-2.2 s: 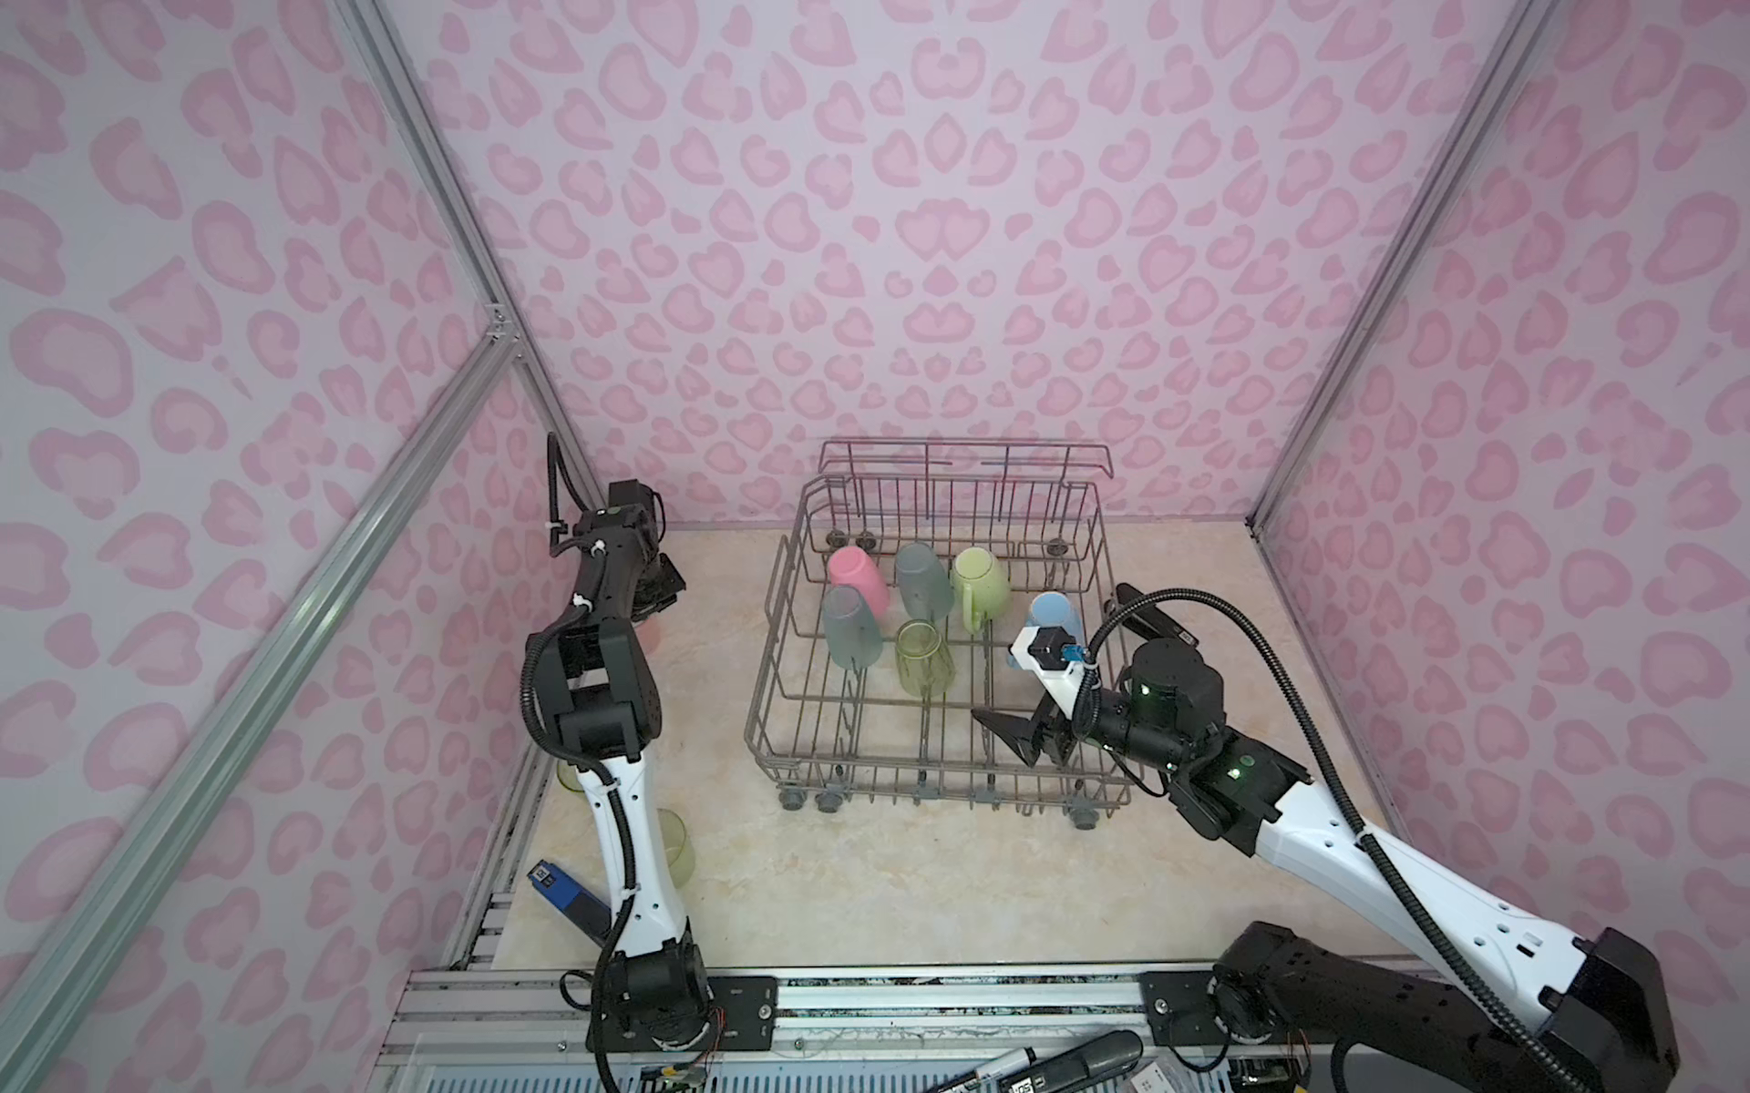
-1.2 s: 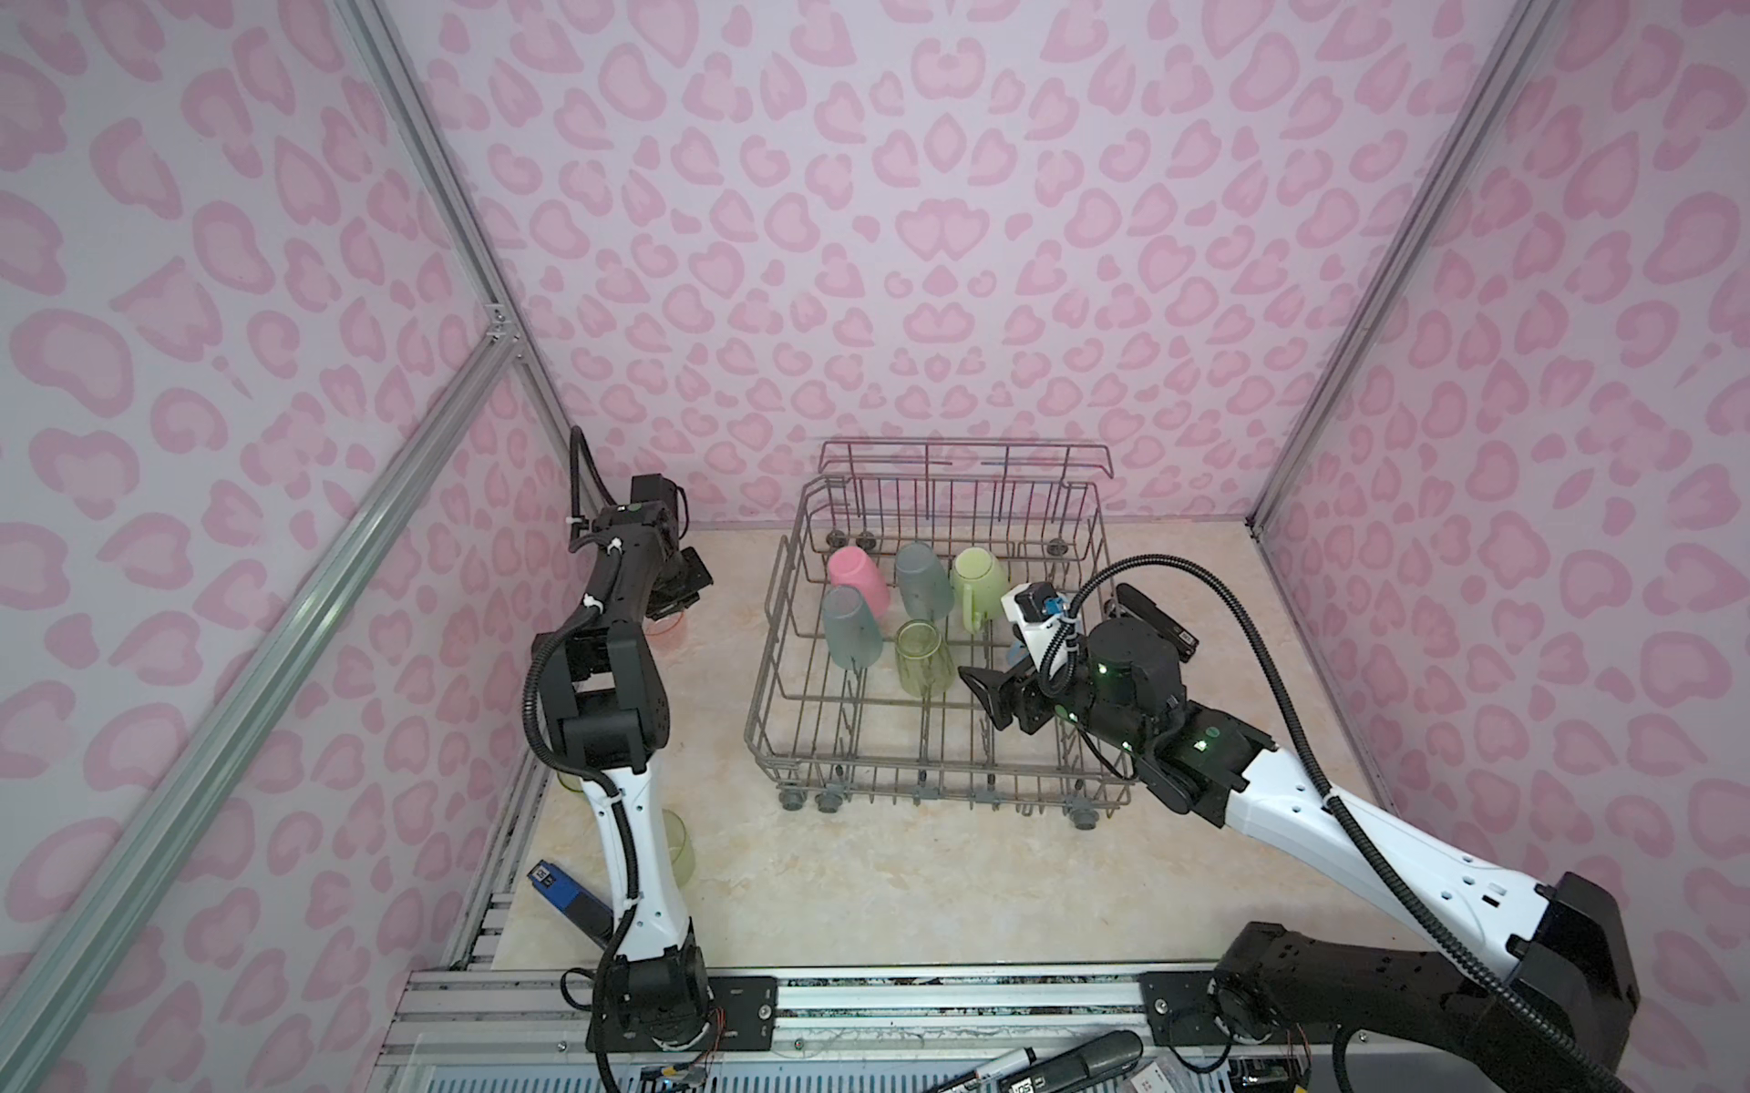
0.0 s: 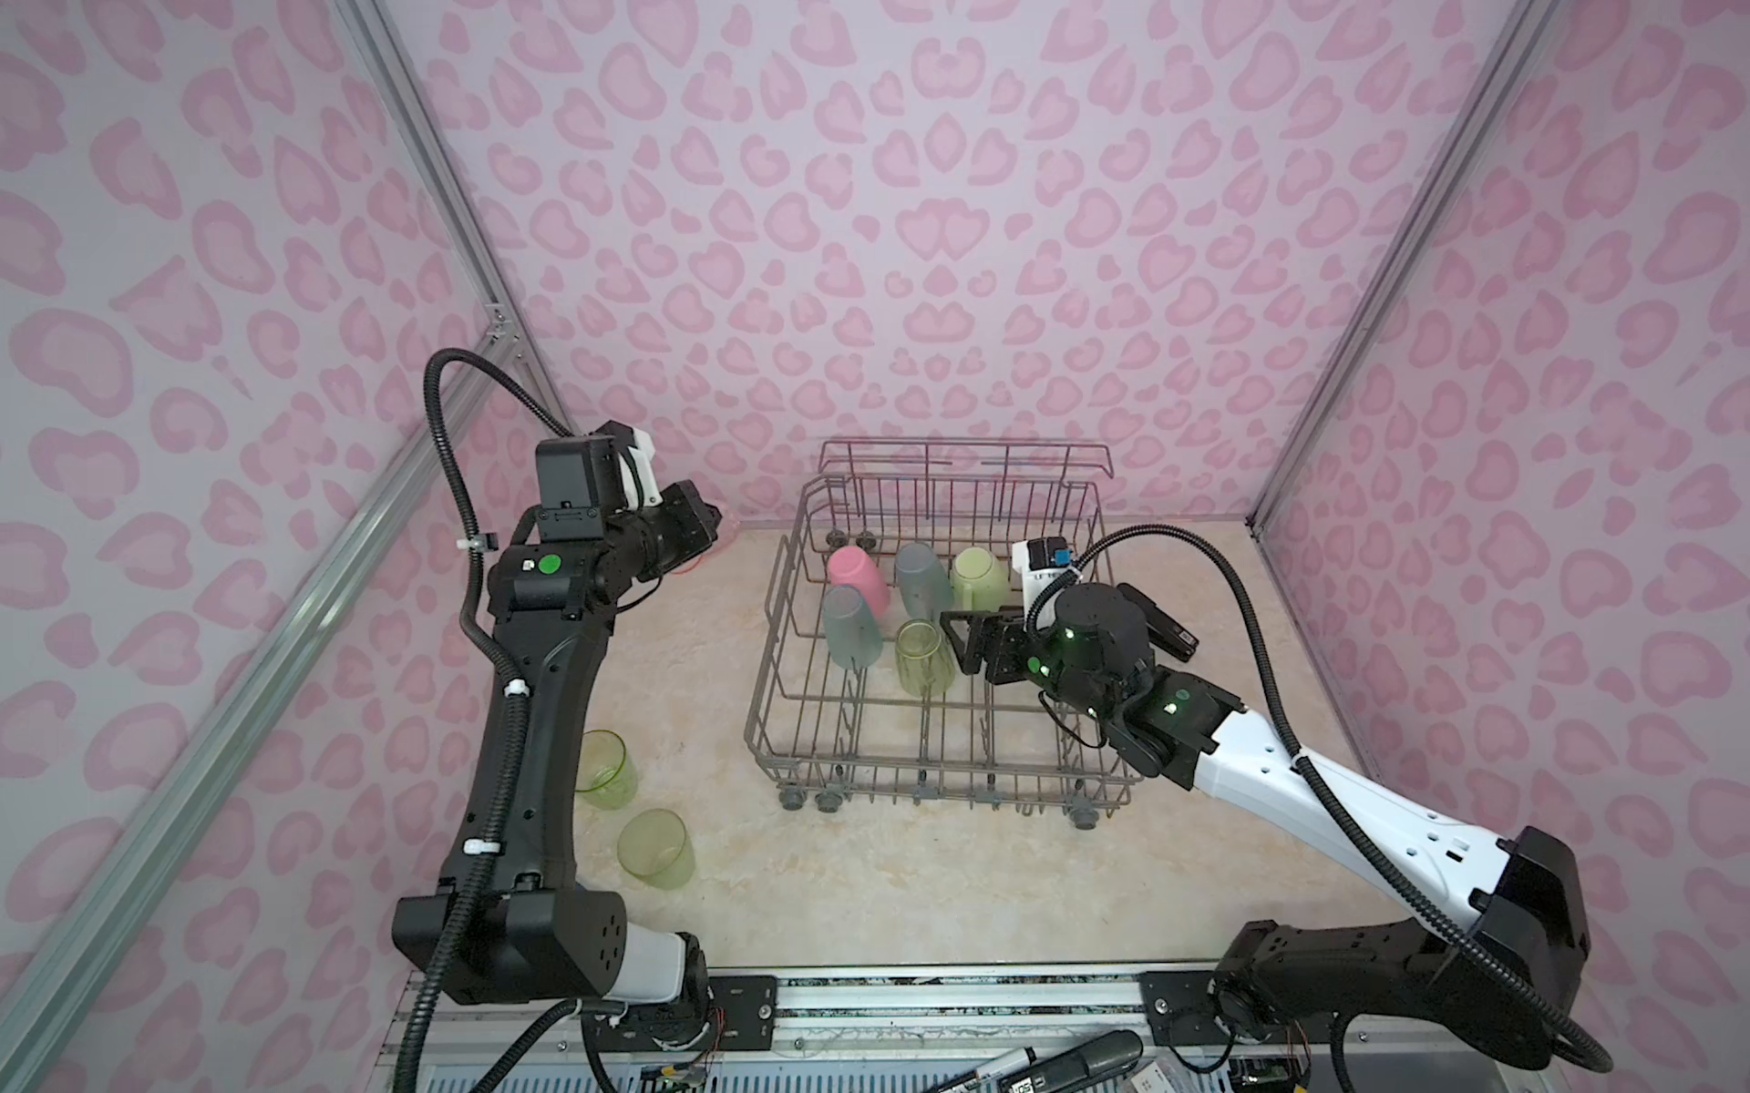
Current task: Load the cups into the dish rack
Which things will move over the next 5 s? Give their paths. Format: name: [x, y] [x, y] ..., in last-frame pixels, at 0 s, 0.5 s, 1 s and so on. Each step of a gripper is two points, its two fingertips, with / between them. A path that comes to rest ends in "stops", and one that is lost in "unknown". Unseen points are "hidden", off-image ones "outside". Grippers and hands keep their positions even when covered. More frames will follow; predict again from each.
translucent pink cup: [686, 541] [831, 546] [916, 546] [947, 546] [965, 550] [979, 556] [989, 605] [982, 658] hidden hidden hidden
robot's left gripper: [715, 515]/[719, 512] [834, 540]/[837, 539] [915, 539]/[918, 538] [962, 536]/[964, 534] [979, 532]/[984, 528] [959, 541]/[985, 520] [848, 570]/[900, 546] [773, 627]/[841, 614] stops
robot's right gripper: [943, 617]/[997, 612] [942, 573]/[978, 595] [962, 530]/[969, 571] [977, 503]/[966, 550] [990, 499]/[978, 532] [1001, 503]/[1001, 536] [993, 553]/[1026, 573] [970, 615]/[1020, 617] [964, 631]/[1012, 631] [961, 645]/[1008, 645] [954, 654]/[1017, 652]

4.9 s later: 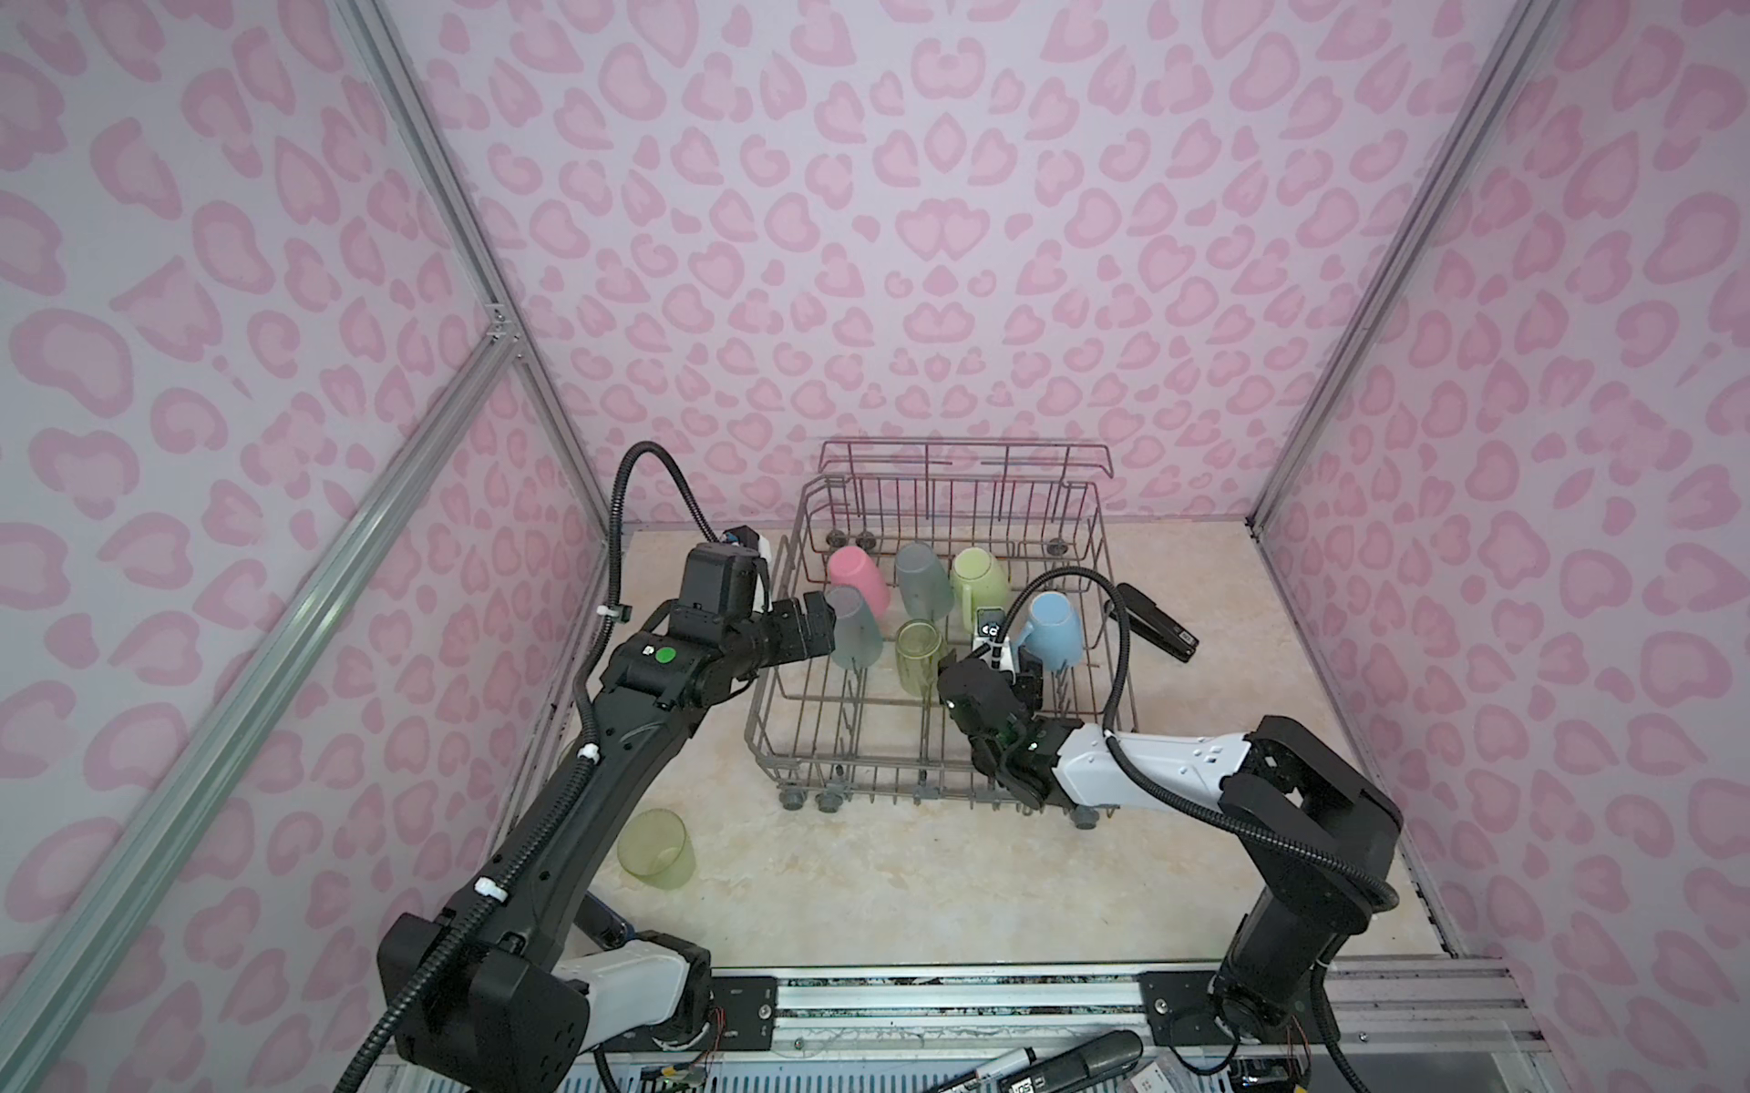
translucent green cup: hidden hidden [604, 771] [604, 771] [604, 771] [604, 771] [613, 768] [626, 757] [643, 731] [665, 691] [687, 637]
robot's left gripper: [765, 628]/[834, 615] [744, 642]/[816, 625] [677, 676]/[746, 645] [613, 730]/[671, 688] [601, 747]/[643, 706] [610, 756]/[639, 722] [626, 742]/[635, 731] [632, 726]/[635, 723] [647, 707]/[650, 704] [665, 666]/[668, 663] [678, 612]/[680, 609]
robot's right gripper: [956, 653]/[1016, 651] [952, 634]/[1018, 632] [947, 636]/[1011, 616] [932, 684]/[983, 642] [909, 710]/[956, 659] [907, 716]/[956, 666] [913, 720]/[962, 671] [918, 720]/[968, 672] [920, 719]/[971, 674] [913, 715]/[966, 674] [913, 680]/[970, 651]

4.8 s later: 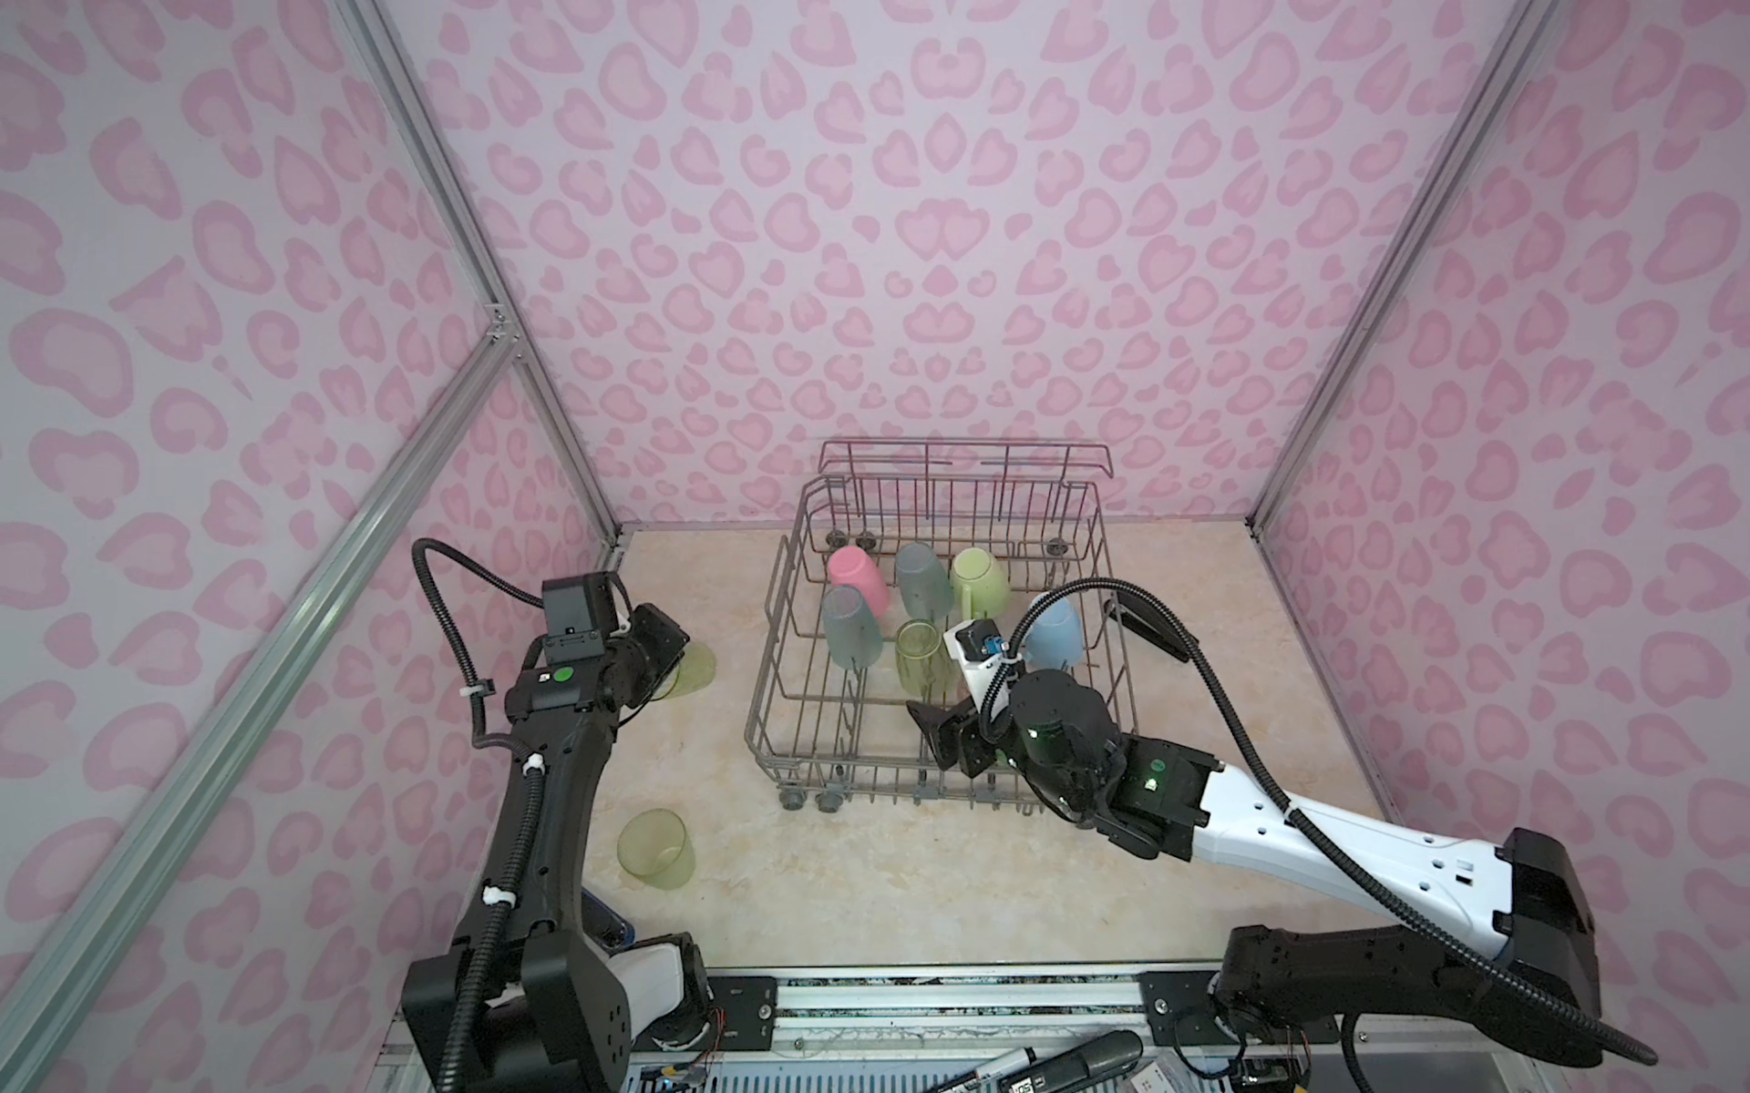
translucent green cup: [678, 667] [700, 593] [811, 571] [889, 556] [917, 552] [946, 548] [962, 552] [977, 565] [968, 597] [903, 646] [850, 678]
robot's left gripper: [675, 640]/[678, 636] [687, 573]/[689, 570] [812, 557]/[814, 555] [880, 531]/[882, 529] [924, 529]/[926, 527] [948, 528]/[950, 527] [959, 528]/[960, 526] [947, 549]/[967, 522] [826, 589]/[870, 552] [710, 631]/[771, 595] [673, 672]/[738, 634]
robot's right gripper: [910, 703]/[965, 667] [923, 631]/[980, 622] [942, 545]/[974, 570] [959, 517]/[966, 559] [970, 501]/[962, 548] [977, 500]/[969, 545] [981, 503]/[975, 541] [1003, 507]/[1006, 544] [979, 568]/[1019, 578] [863, 657]/[904, 629] [816, 687]/[850, 650]

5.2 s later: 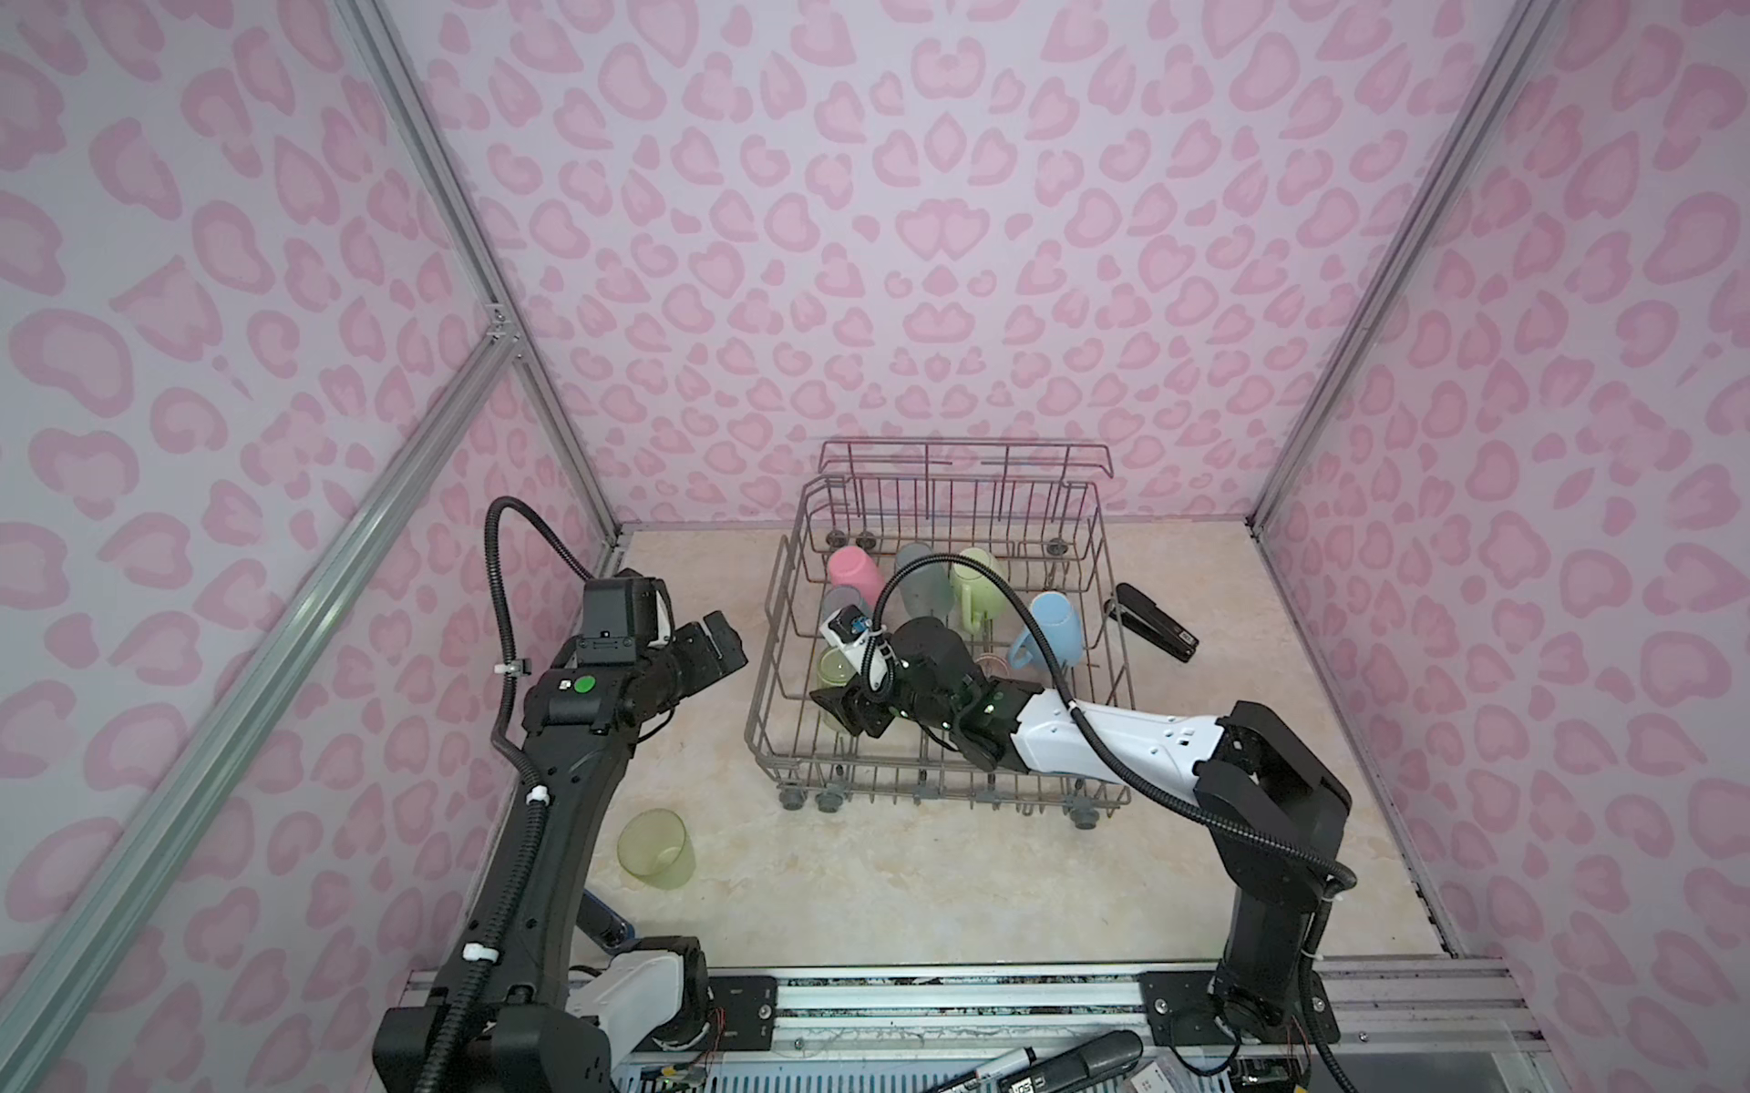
robot's left gripper: [673, 676]/[738, 639] [671, 675]/[737, 638] [667, 675]/[733, 637] [658, 669]/[722, 628] [648, 702]/[714, 658] [648, 780]/[706, 729] [642, 809]/[694, 751] [651, 822]/[693, 774] [661, 834]/[693, 797] [671, 838]/[683, 824] [669, 818]/[672, 813]
robot's right gripper: [814, 693]/[846, 656] [815, 706]/[845, 669] [819, 718]/[848, 678] [804, 711]/[841, 657] [812, 687]/[850, 630] [896, 731]/[932, 671] [943, 762]/[977, 699] [957, 766]/[992, 700] [960, 762]/[996, 697] [961, 760]/[997, 695] [975, 737]/[1014, 681]

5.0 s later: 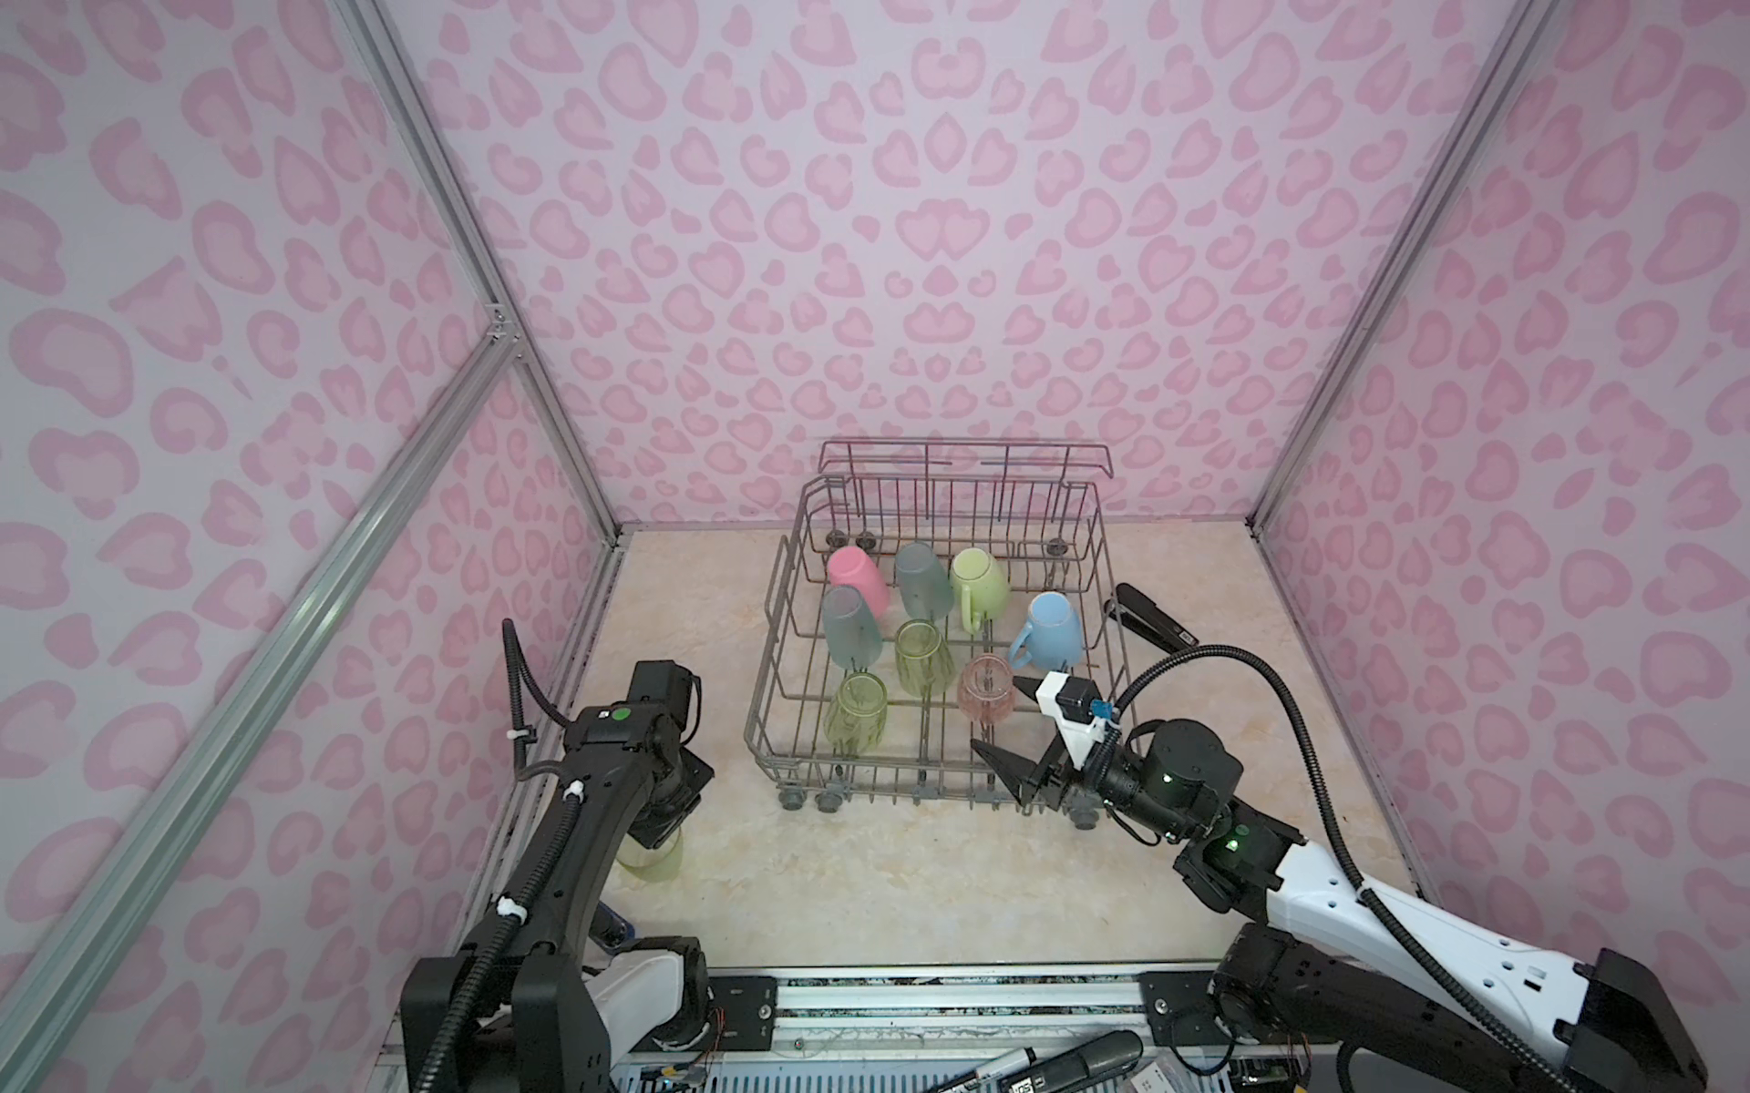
frosted pale yellow cup: [648, 842] [643, 790] [673, 662] [745, 598] [829, 594] [911, 583] [922, 591] [932, 589] [969, 607] [983, 651] [932, 700]
robot's left gripper: [669, 819]/[673, 815] [661, 771]/[665, 766] [688, 635]/[691, 630] [745, 571]/[748, 567] [827, 582]/[828, 579] [905, 574]/[906, 572] [928, 580]/[929, 577] [936, 574]/[942, 564] [888, 596]/[928, 566] [798, 651]/[865, 633] [768, 645]/[835, 626]
robot's right gripper: [973, 740]/[1012, 683] [972, 726]/[1012, 678] [979, 703]/[1026, 663] [981, 617]/[1030, 615] [949, 575]/[972, 600] [957, 559]/[957, 594] [947, 552]/[940, 586] [959, 555]/[955, 581] [988, 574]/[1010, 594] [955, 649]/[999, 638] [904, 696]/[936, 664]

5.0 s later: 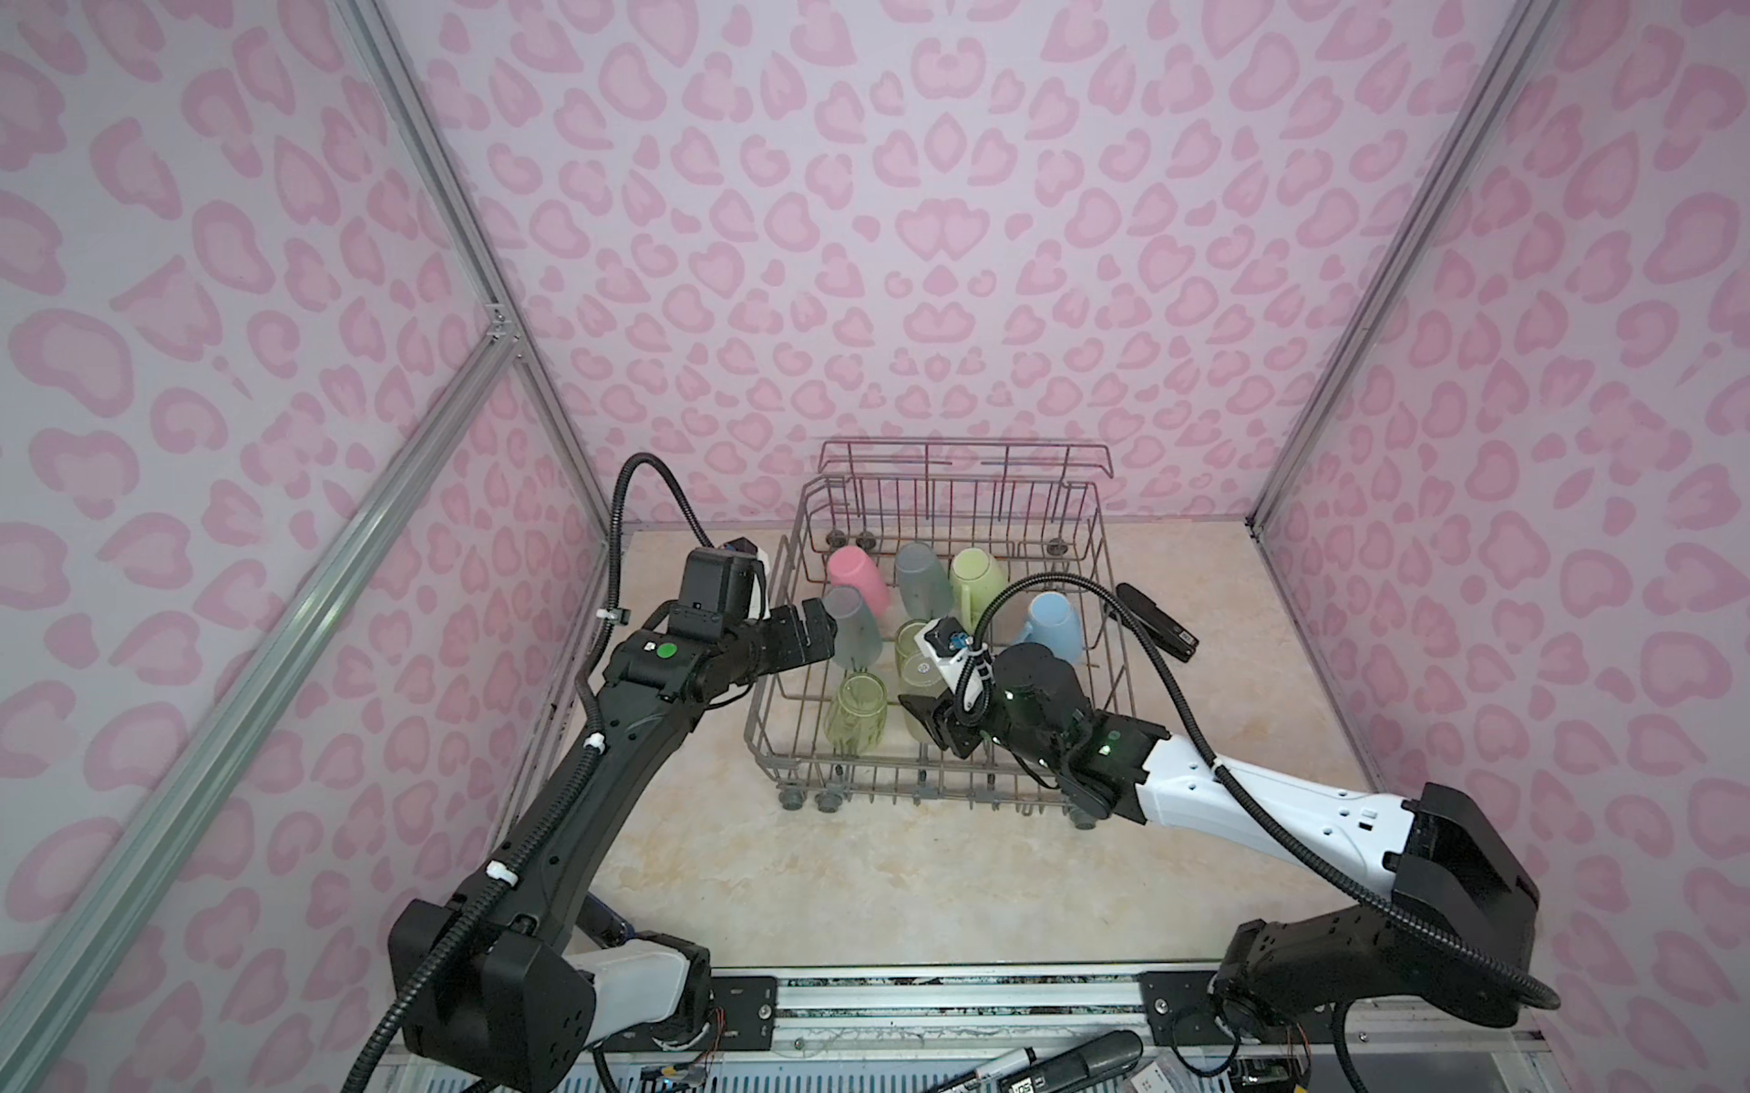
frosted pale yellow cup: [932, 700] [919, 705] [914, 705] [906, 702] [923, 712] [928, 717] [934, 735] [940, 751] [949, 751] stops
robot's left gripper: [768, 645]/[835, 626] [767, 642]/[830, 622] [767, 642]/[829, 621] [770, 643]/[831, 622] [769, 644]/[830, 623] [768, 645]/[828, 622] [768, 642]/[826, 618] [769, 643]/[826, 619] [769, 646]/[828, 621] [742, 636]/[807, 613] [654, 636]/[727, 601]
robot's right gripper: [904, 696]/[936, 664] [894, 711]/[922, 676] [896, 718]/[922, 684] [892, 722]/[917, 687] [906, 727]/[932, 689] [907, 729]/[936, 686] [910, 728]/[935, 690] [918, 736]/[944, 696] [917, 730]/[946, 683] [979, 633]/[1039, 587] [1161, 589]/[1246, 587]

